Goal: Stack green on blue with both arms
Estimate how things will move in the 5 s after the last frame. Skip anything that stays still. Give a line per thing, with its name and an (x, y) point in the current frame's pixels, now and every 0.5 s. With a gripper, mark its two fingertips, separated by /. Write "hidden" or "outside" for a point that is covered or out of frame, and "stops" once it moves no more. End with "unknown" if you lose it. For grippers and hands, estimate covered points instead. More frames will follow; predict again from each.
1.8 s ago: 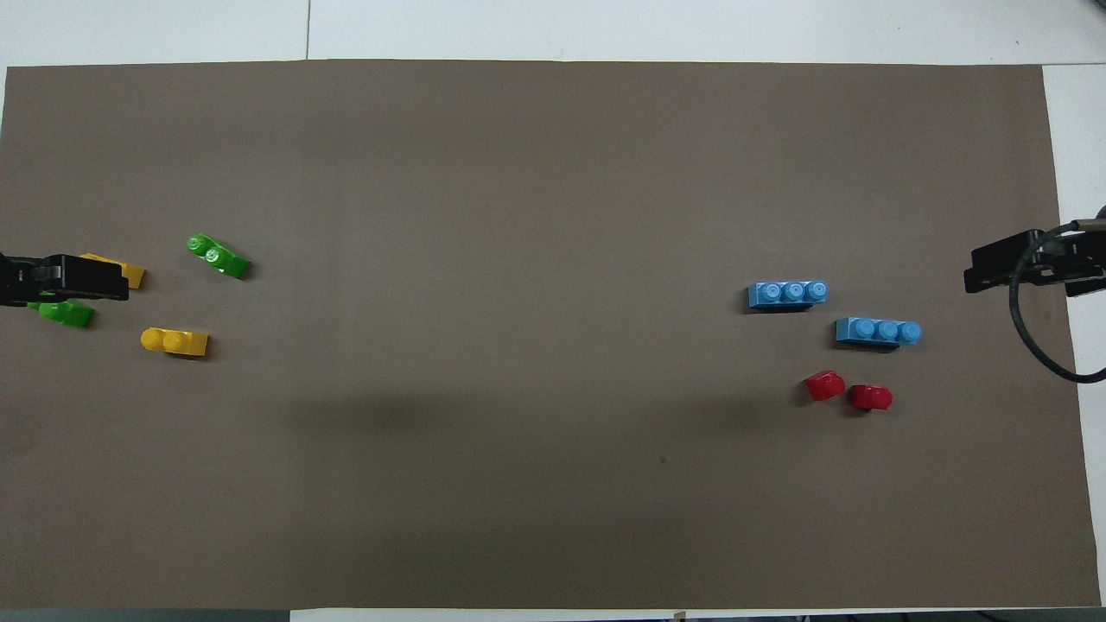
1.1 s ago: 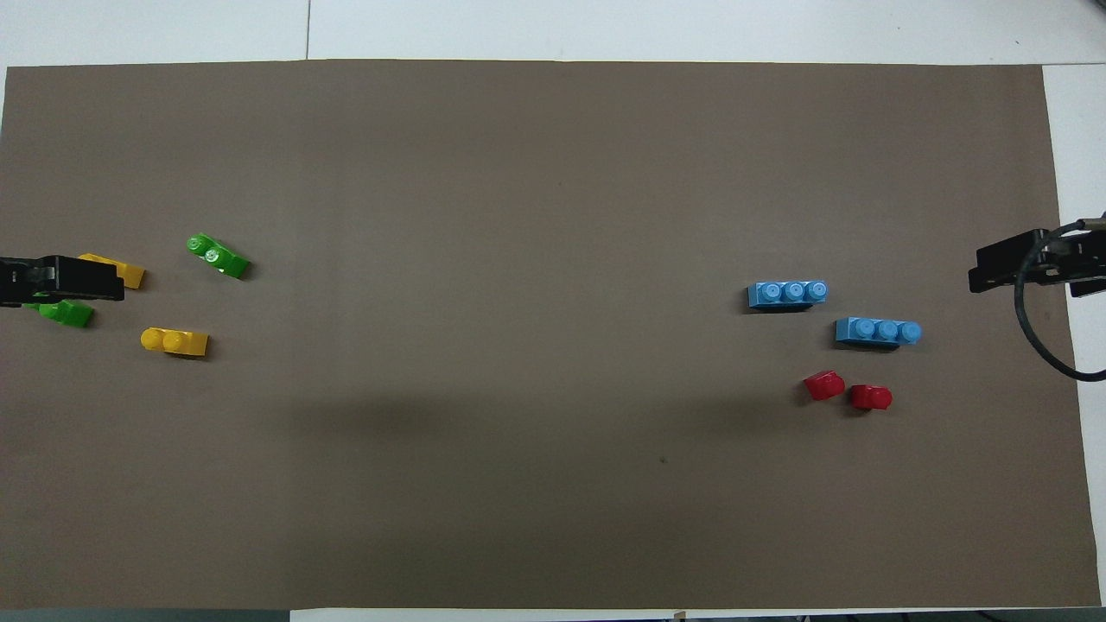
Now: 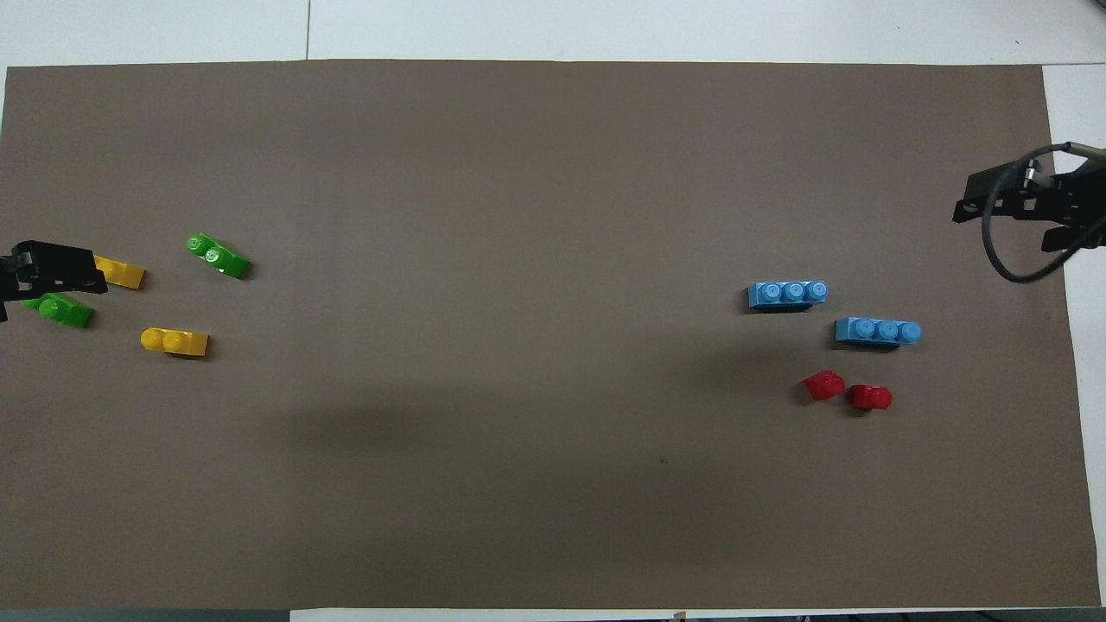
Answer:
robot's left gripper: (93, 282)/outside (96, 275)/(8, 316) (118, 267)/(49, 324) (163, 263)/(112, 322) (189, 239)/(144, 295) (203, 218)/(162, 271) (201, 204)/(164, 255) (210, 207)/(175, 257) (222, 224)/(188, 273) (222, 226)/(191, 271) (218, 237)/(206, 255)
robot's right gripper: (1048, 239)/(963, 214) (927, 254)/(886, 186) (872, 278)/(857, 213) (856, 295)/(849, 233) (841, 299)/(838, 240) (825, 314)/(822, 257) (821, 314)/(819, 258) (805, 314)/(804, 260) (802, 314)/(801, 260) (801, 313)/(800, 264) (800, 309)/(799, 273)

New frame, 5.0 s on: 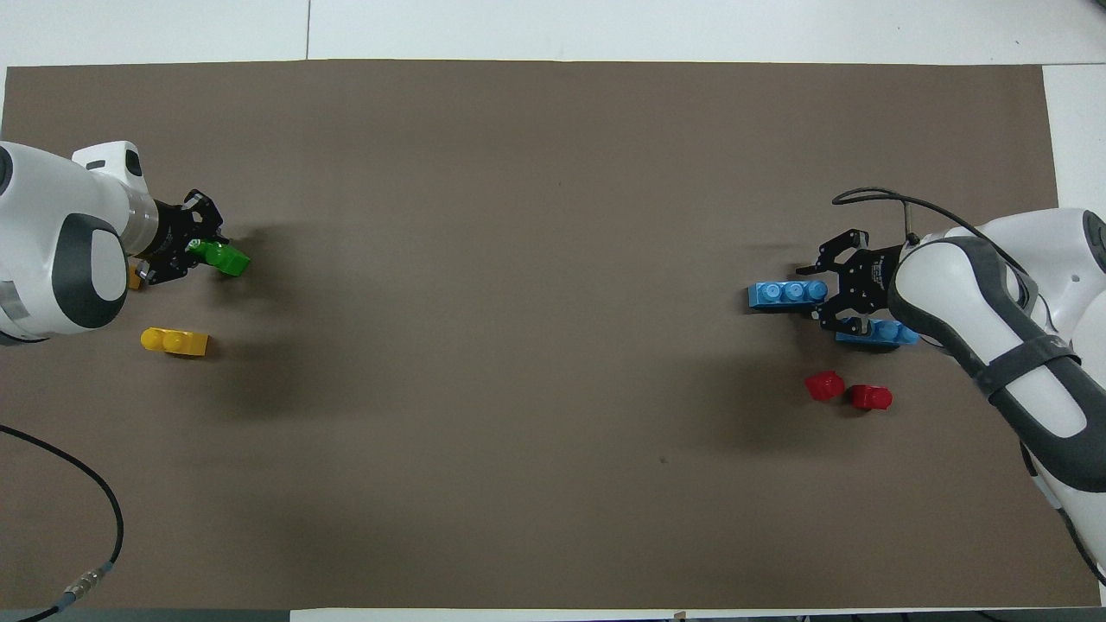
green toy brick: (218, 256) (217, 252) (208, 247) (237, 256) (302, 276) (364, 293) (446, 318) (481, 332) (494, 334) (506, 336) (516, 340)
blue toy brick: (786, 295) (785, 288) (754, 251) (635, 286) (578, 304) (562, 319) (549, 333) (542, 338) stops
robot's left gripper: (218, 238)/(206, 255) (217, 233)/(205, 251) (207, 230)/(196, 250) (231, 241)/(223, 264) (289, 262)/(287, 288) (379, 289)/(382, 315) (435, 309)/(439, 335) (468, 324)/(472, 349) (479, 326)/(484, 350) (500, 330)/(505, 353) (507, 329)/(512, 351)
robot's right gripper: (800, 309)/(799, 272) (799, 301)/(798, 279) (766, 264)/(763, 239) (646, 300)/(642, 274) (595, 316)/(595, 292) (572, 338)/(572, 314) (565, 346)/(565, 322) (553, 349)/(554, 326) stops

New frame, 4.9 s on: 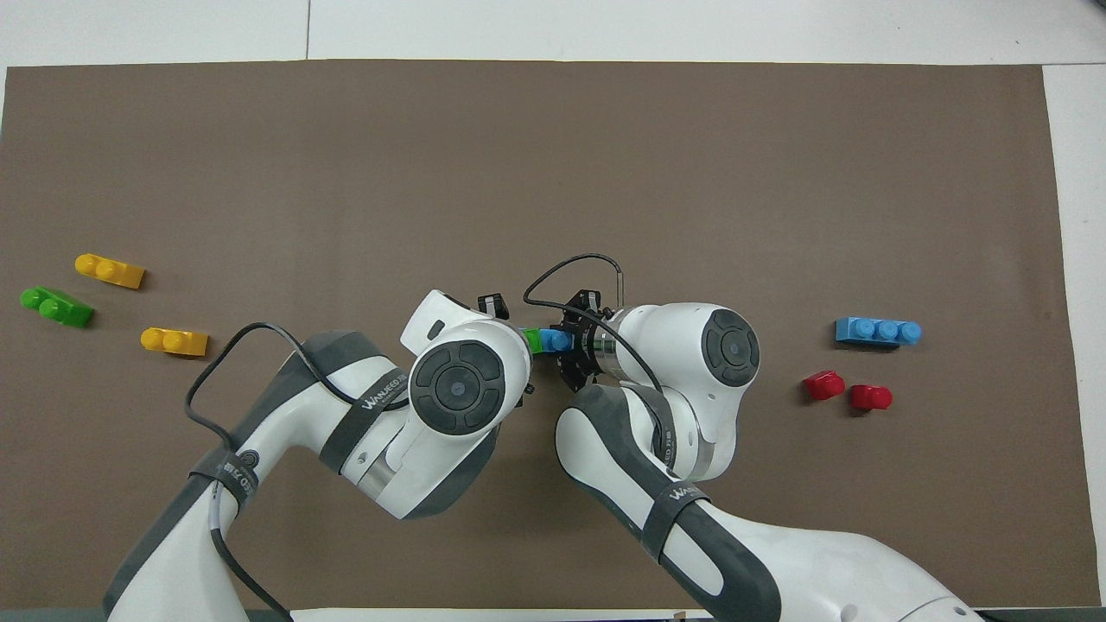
robot's left gripper: (505, 329)/(510, 352) (510, 330)/(515, 352) (511, 329)/(515, 351) (510, 324)/(513, 357) (501, 303)/(509, 364) (477, 298)/(485, 362) (442, 282)/(447, 347) (393, 279)/(383, 347) (322, 264)/(293, 331) (245, 257)/(191, 317) (187, 288)/(103, 316)
robot's right gripper: (554, 351)/(555, 329) (554, 351)/(555, 329) (554, 351)/(555, 329) (554, 351)/(555, 329) (554, 351)/(555, 329) (557, 354)/(558, 324) (574, 353)/(578, 304) (629, 330)/(629, 280) (761, 312)/(727, 257) (912, 302)/(840, 272) (1018, 299)/(927, 304)

